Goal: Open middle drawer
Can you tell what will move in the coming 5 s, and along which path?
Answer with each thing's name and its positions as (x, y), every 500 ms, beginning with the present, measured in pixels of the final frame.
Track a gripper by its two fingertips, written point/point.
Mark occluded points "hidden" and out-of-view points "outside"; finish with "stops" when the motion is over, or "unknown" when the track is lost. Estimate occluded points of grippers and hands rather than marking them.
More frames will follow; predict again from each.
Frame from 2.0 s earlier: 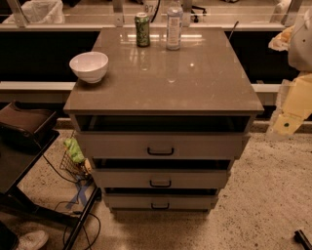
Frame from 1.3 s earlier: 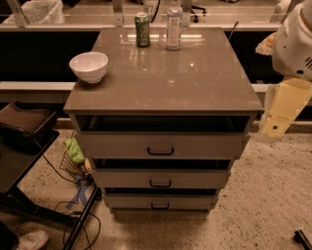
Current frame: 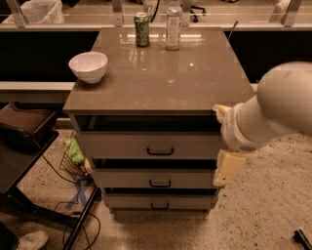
robot gripper with yellow fingers: (214, 107)/(218, 184) (206, 122)/(211, 195) (204, 132)/(209, 205) (202, 133)/(207, 205) (199, 137)/(206, 208) (195, 151)/(201, 219) (193, 162)/(195, 225) (187, 165)/(187, 225) (182, 168)/(181, 227) (177, 171)/(176, 229) (171, 175)/(172, 230)

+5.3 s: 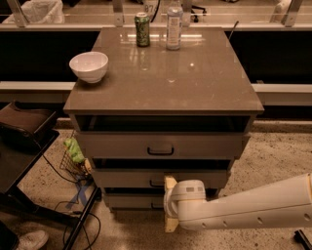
gray drawer with black handle: (160, 175) (160, 175) (160, 175) (160, 175) (160, 175) (160, 175) (160, 175) (160, 176) (160, 179) (160, 182) (160, 184)
robot gripper with yellow fingers: (168, 177)/(169, 231) (162, 178)/(166, 230) (156, 180)/(162, 229) (157, 180)/(163, 229) (158, 180)/(164, 228) (159, 179)/(165, 226) (160, 183)/(162, 196) (160, 186)/(162, 193) (161, 191)/(162, 196) (161, 197)/(162, 203) (162, 203)/(163, 208)

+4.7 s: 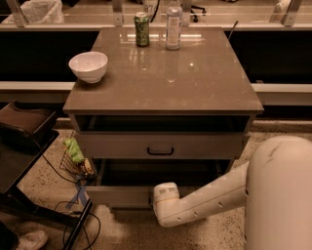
gray drawer with black handle: (160, 183) (160, 185) (160, 188) stops
robot gripper with yellow fingers: (161, 200)/(162, 205) (163, 204)/(164, 209) (163, 210)/(164, 215) (166, 213)/(167, 219) stops

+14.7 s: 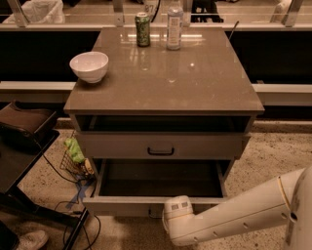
robot gripper with yellow fingers: (167, 211)/(168, 217) (166, 208)/(167, 213) (166, 205)/(167, 210) (168, 201)/(169, 206) (174, 190)/(175, 195) (176, 184)/(176, 189) (178, 178)/(179, 183) (181, 173)/(182, 178) (186, 168)/(187, 173) (186, 170)/(187, 176) (187, 178)/(188, 183)

